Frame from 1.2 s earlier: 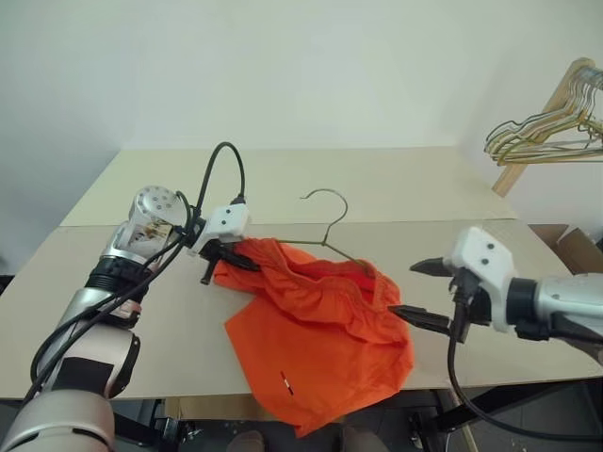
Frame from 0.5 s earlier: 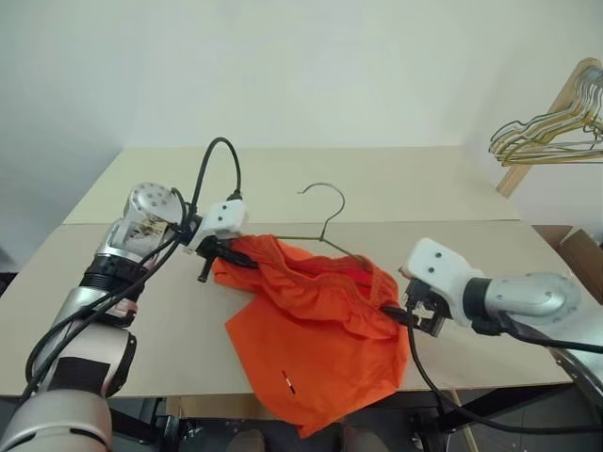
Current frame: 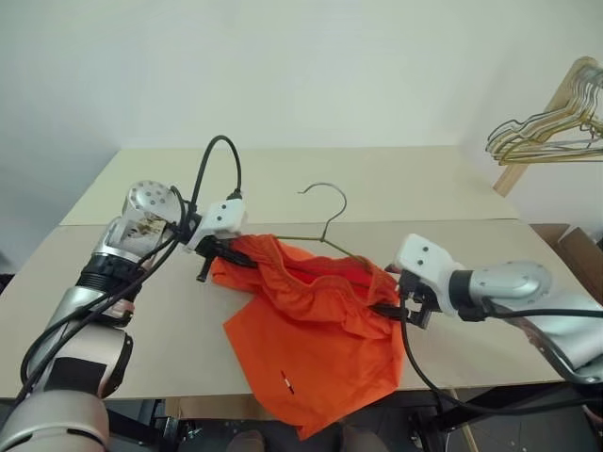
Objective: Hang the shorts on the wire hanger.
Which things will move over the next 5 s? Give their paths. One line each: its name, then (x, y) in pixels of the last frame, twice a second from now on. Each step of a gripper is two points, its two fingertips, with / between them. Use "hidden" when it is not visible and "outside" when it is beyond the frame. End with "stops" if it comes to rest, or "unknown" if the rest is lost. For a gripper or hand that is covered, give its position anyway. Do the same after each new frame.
orange shorts: (315, 332) (316, 334) (314, 334) (321, 337) (348, 332) (387, 312) (460, 288) (521, 278) (541, 294) (549, 309) (554, 321)
wire hanger: (317, 246) (322, 258) (323, 258) (328, 258) (375, 243) (455, 230) hidden hidden hidden hidden hidden
left gripper: (257, 266)/(259, 261) (261, 274)/(263, 268) (263, 275)/(264, 269) (269, 279)/(276, 250) (276, 213)/(273, 173) (305, 171)/(298, 128) (316, 173)/(310, 129) (317, 180)/(311, 136) (315, 183)/(309, 139) (314, 187)/(309, 140) (314, 192)/(310, 144)
right gripper: (368, 307)/(383, 270) (364, 318)/(377, 272) (372, 310)/(376, 296) (381, 314)/(383, 306) (405, 318)/(410, 313) (446, 307)/(452, 303) (513, 271)/(518, 267) (556, 247)/(561, 243) outside outside outside

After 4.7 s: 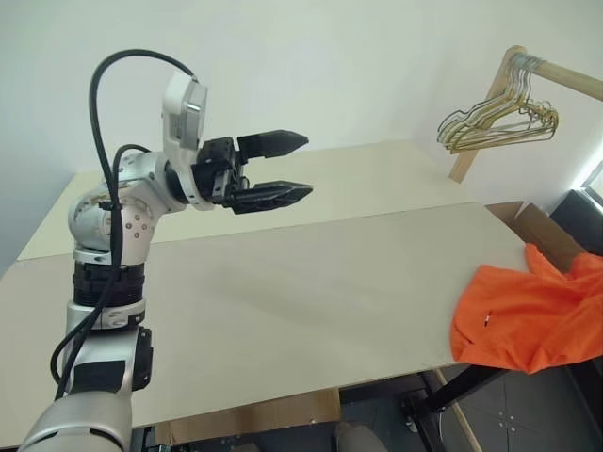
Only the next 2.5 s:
orange shorts: (551, 314) (555, 326) (557, 331) (564, 363) (573, 410) (579, 446)
left gripper: (314, 188)/(309, 140) (314, 194)/(310, 146) (308, 212)/(304, 163) (291, 242)/(279, 197) (273, 261)/(254, 219) (268, 279)/(245, 236)
right gripper: outside outside outside (498, 137)/(527, 141) (420, 205)/(443, 186) (365, 257)/(385, 221)

